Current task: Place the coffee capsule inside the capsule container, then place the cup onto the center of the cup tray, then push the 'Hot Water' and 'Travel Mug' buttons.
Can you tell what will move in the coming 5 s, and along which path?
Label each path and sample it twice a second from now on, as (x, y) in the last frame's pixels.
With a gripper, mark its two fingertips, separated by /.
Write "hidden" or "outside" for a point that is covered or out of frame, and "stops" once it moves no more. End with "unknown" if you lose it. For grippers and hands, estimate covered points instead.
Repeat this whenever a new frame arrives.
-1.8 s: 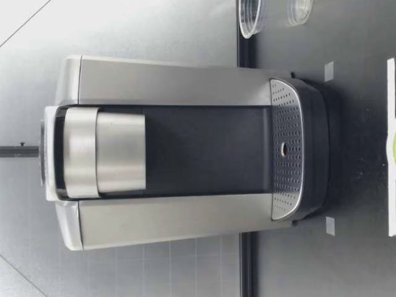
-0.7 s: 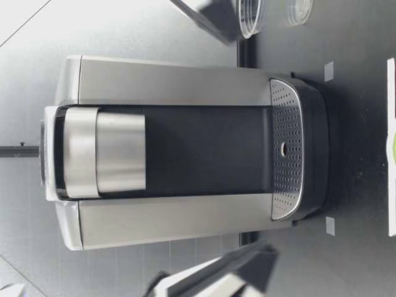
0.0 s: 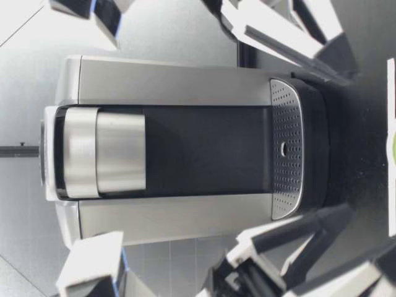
white coffee capsule: (395, 150) (395, 150) (395, 150) (395, 150) (395, 150) (395, 150) (384, 168) (367, 180) (357, 179) (356, 179) (342, 171)
silver coffee machine lid with handle: (71, 153) (71, 153) (71, 153) (71, 153) (71, 153) (71, 153) (71, 153) (71, 153) (70, 153) (59, 153) (41, 153)
left gripper: (351, 209)/(395, 243) (370, 183)/(395, 216) (380, 166)/(395, 200) (387, 151)/(395, 187) (395, 137)/(395, 174) (395, 131)/(395, 166) (366, 149)/(394, 173) (332, 162)/(379, 178) (319, 161)/(365, 176) (318, 161)/(364, 176) (303, 154)/(346, 168)
right gripper: (346, 83)/(359, 74) (373, 99)/(385, 88) (383, 107)/(392, 95) (389, 112)/(394, 100) (395, 117)/(395, 105) (394, 117)/(395, 106) (242, 115)/(245, 112) (109, 117)/(113, 119) (72, 127)/(76, 130) (25, 130)/(30, 132) (0, 130)/(0, 132)

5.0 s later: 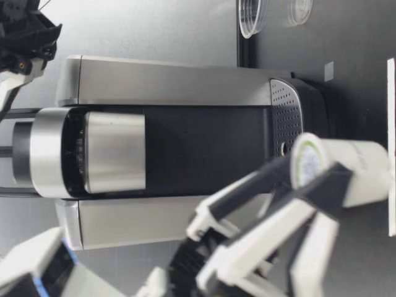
white coffee capsule: (342, 171) (314, 161) (125, 162) (44, 161) (36, 158) (38, 155) (58, 152) (69, 152) (69, 152) (70, 153) hidden
silver coffee machine lid with handle: (41, 153) (22, 153) (21, 153) (20, 153) (20, 153) (20, 153) (20, 153) (20, 153) (20, 153) (24, 153) (47, 153)
left gripper: (303, 154)/(346, 168) (276, 142)/(314, 155) (93, 144)/(132, 162) (18, 144)/(55, 161) (16, 143)/(49, 153) (19, 144)/(52, 147) (21, 145)/(59, 144) (18, 160)/(51, 156) (69, 188)/(84, 195) (129, 208)/(133, 233) (146, 213)/(148, 244)
right gripper: (0, 130)/(0, 132) (0, 139)/(0, 142) (0, 119)/(0, 122) (0, 107)/(0, 110) (0, 99)/(0, 102) (0, 97)/(0, 100) (0, 97)/(0, 100) (0, 100)/(0, 103) (0, 115)/(0, 118) (0, 131)/(0, 134) (0, 131)/(0, 134)

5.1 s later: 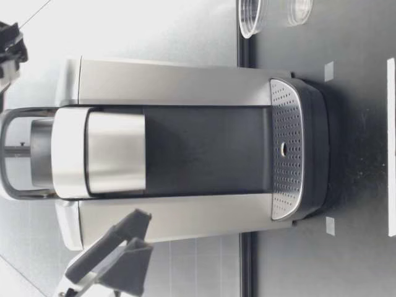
silver coffee machine lid with handle: (54, 153) (69, 153) stops
clear plastic cup: (273, 6) (273, 6) (273, 6) (273, 6) (273, 6) (273, 6) (272, 7) (272, 5) (241, 47) (240, 121) (243, 140)
left gripper: (146, 213)/(148, 244) (148, 212)/(150, 243) (165, 210)/(170, 240) (204, 206)/(218, 234) (228, 196)/(249, 222) (229, 196)/(249, 222) (230, 196)/(250, 222) (231, 197)/(251, 223) (227, 202)/(247, 227) (227, 208)/(249, 235) (233, 216)/(255, 245)
right gripper: (0, 129)/(0, 132) (28, 131)/(34, 133) (96, 6)/(100, 8) outside outside outside (241, 0)/(266, 0) (245, 0)/(251, 0) (213, 7)/(218, 4) (214, 81)/(220, 77) (219, 105)/(225, 101)

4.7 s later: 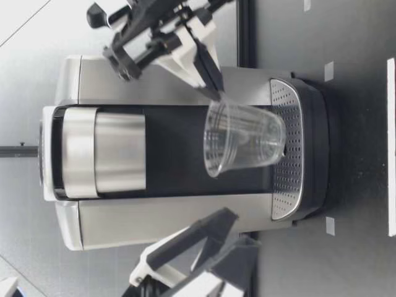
clear plastic cup: (242, 136) (244, 142) (246, 148) (252, 148) stops
left gripper: (233, 212)/(255, 240) (233, 219)/(255, 248) (233, 226)/(255, 257) (231, 227)/(253, 258) (220, 228)/(240, 258) (171, 222)/(181, 237) (109, 214)/(102, 219) (86, 215)/(72, 221) (84, 216)/(68, 225) stops
right gripper: (217, 100)/(223, 97) (221, 107)/(226, 104) (224, 114)/(229, 111) (222, 116)/(234, 106) (206, 86)/(226, 70) (148, 42)/(159, 35) (66, 51)/(73, 49) (37, 58)/(46, 57) (41, 56)/(50, 54) stops

